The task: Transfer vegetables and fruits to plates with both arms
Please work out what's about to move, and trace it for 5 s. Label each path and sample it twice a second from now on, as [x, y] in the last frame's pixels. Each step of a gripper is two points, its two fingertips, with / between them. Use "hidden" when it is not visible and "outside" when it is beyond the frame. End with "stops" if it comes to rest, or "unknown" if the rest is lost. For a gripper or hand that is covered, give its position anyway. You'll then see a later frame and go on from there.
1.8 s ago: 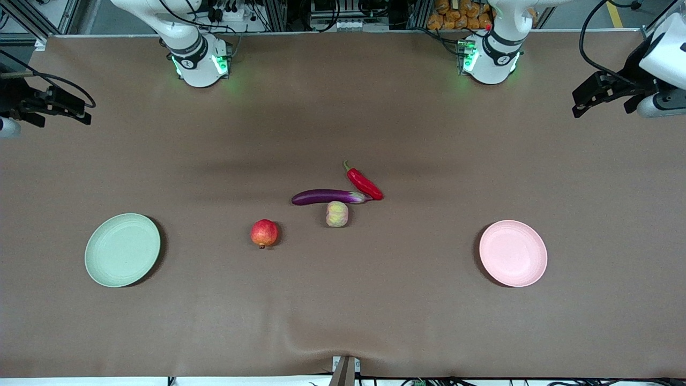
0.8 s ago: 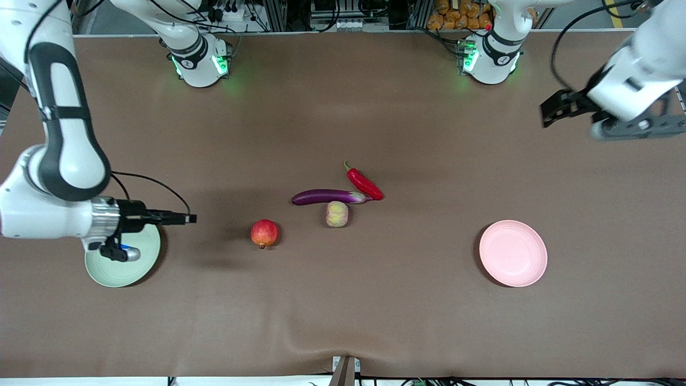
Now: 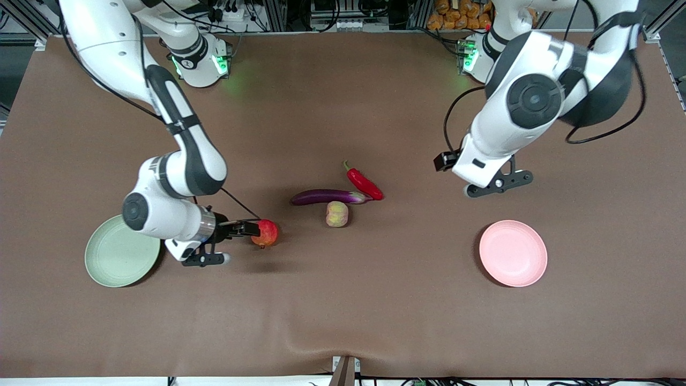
red pomegranate: [265, 233] [265, 233] [265, 233] [265, 233] hidden hidden hidden hidden hidden hidden [100, 238]
red chili pepper: [364, 183] [364, 183] [364, 183] [364, 183] [363, 187] [391, 192] [449, 219] [532, 236] [530, 240] [526, 244] [524, 247]
robot's left gripper: [445, 167]/[481, 158] [401, 179]/[426, 161] [353, 174]/[374, 158] [346, 182]/[364, 170] [350, 183]/[359, 177] [372, 185]/[380, 180] [429, 207]/[439, 202] [520, 224]/[530, 220] [523, 233]/[533, 230] [516, 237]/[525, 233] [515, 234]/[524, 232]
robot's right gripper: [232, 236]/[258, 233] [249, 233]/[275, 229] [250, 238]/[277, 231] [255, 235]/[281, 226] [255, 240]/[281, 229] [257, 247]/[277, 238] [195, 264]/[218, 255] [114, 262]/[137, 247] [107, 261]/[133, 240] [135, 260]/[161, 240] [156, 242]/[184, 232]

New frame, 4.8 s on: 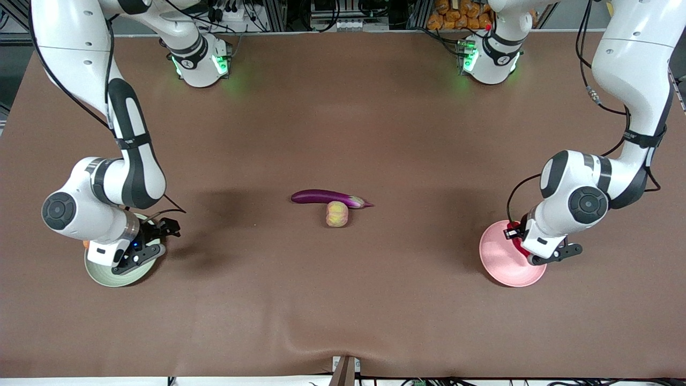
purple eggplant: [329, 197] [329, 197] [329, 197] [329, 197] [329, 197] [329, 197] [328, 196] [327, 195] [334, 193] [366, 194] [410, 182]
robot's left gripper: [512, 235]/[522, 232] [522, 233]/[532, 232] [515, 238]/[541, 234] [470, 229]/[499, 218] [399, 214]/[417, 193] [370, 213]/[379, 188] [355, 207]/[363, 184] [350, 204]/[357, 184] [350, 203]/[354, 193] [389, 207]/[395, 199] [431, 208]/[441, 203]
robot's right gripper: [150, 249]/[177, 234] [175, 231]/[200, 228] [195, 225]/[216, 234] [209, 227]/[223, 244] [217, 239]/[220, 265] [223, 237]/[223, 266] [229, 235]/[230, 264] [269, 233]/[275, 260] [291, 227]/[299, 252] [299, 224]/[309, 248] [312, 211]/[323, 233]

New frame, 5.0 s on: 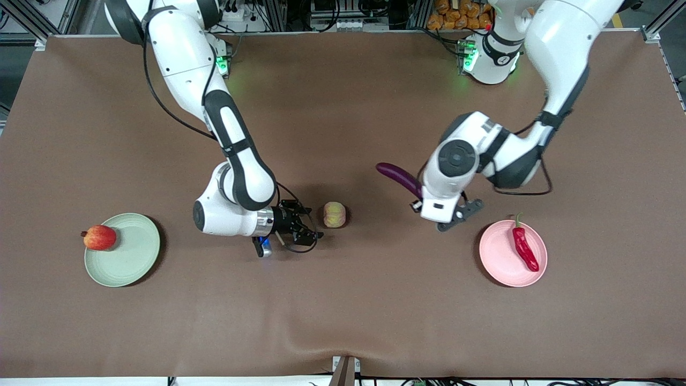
purple eggplant: [405, 181] [468, 192] [503, 204] [508, 223] [509, 239] [511, 242] stops
yellow-pink peach: [334, 214] [334, 214] [334, 216] [329, 221] [300, 230] [228, 229] [178, 225] [146, 223] [130, 240] [141, 252] [141, 251]
robot's left gripper: [427, 207]/[436, 201] [478, 223]/[490, 221] [512, 233]/[524, 234] [511, 253]/[522, 253] [518, 267]/[528, 266] [517, 273]/[539, 272] [550, 273]/[587, 271] [584, 205]/[631, 200] [594, 167]/[640, 159] [597, 142]/[642, 133] [582, 136]/[627, 128]
robot's right gripper: [312, 211]/[323, 234] [318, 207]/[327, 231] [332, 204]/[340, 227] [331, 214]/[336, 235] [301, 222]/[307, 245] [230, 223]/[237, 243] [181, 215]/[190, 223] [143, 225]/[158, 221] [118, 247]/[139, 233] [104, 248]/[127, 233] [78, 223]/[108, 209]

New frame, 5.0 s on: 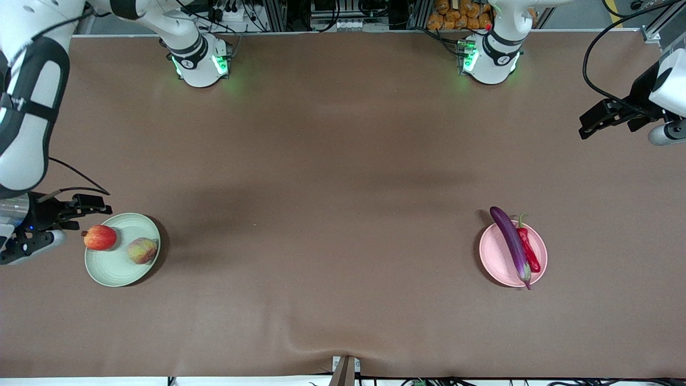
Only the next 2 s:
robot's right gripper: [80, 225]/[110, 211] [54, 188]/[92, 179] [17, 126]/[61, 123] [20, 132]/[63, 131] [28, 133]/[70, 134]

